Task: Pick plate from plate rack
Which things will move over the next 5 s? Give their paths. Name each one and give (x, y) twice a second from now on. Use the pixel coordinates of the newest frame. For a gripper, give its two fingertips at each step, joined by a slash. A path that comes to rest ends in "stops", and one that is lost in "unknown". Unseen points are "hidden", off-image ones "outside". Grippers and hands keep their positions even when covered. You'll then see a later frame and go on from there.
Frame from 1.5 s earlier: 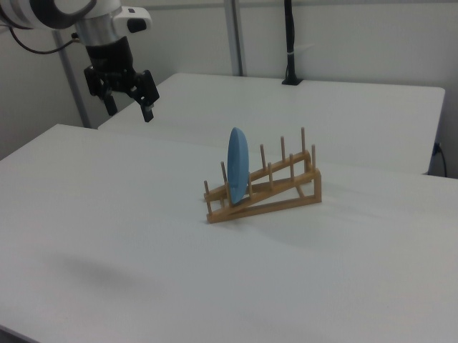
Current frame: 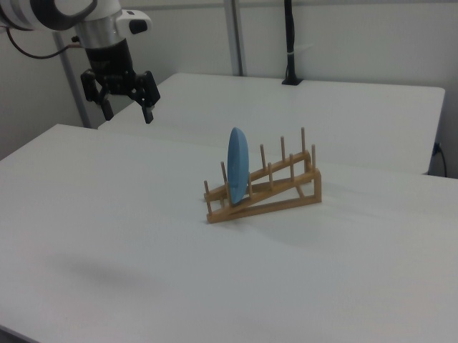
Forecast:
blue plate: (238, 166) (238, 166) (238, 166) (238, 166) (238, 166) (239, 166) (239, 149) (233, 131) (196, 160) (160, 189) (134, 213)
gripper: (149, 121)/(113, 119) (179, 115)/(142, 114) (232, 119)/(200, 117) (251, 140)/(223, 137) (257, 148)/(235, 147) (253, 150)/(244, 149) (250, 148)/(248, 148) (245, 127)/(243, 127) (192, 147)/(191, 146) (163, 189)/(161, 188) (156, 217)/(154, 216)

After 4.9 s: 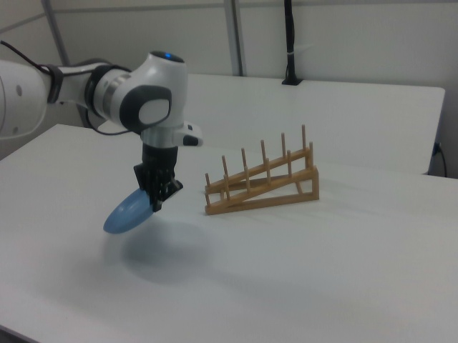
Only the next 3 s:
blue plate: (134, 209) (136, 221) (138, 232) stops
gripper: (157, 210)/(155, 209) (157, 229)/(155, 228) (164, 238)/(149, 229) (171, 197)/(146, 181) (148, 131)/(122, 115) (140, 121)/(113, 106) (159, 114)/(129, 104)

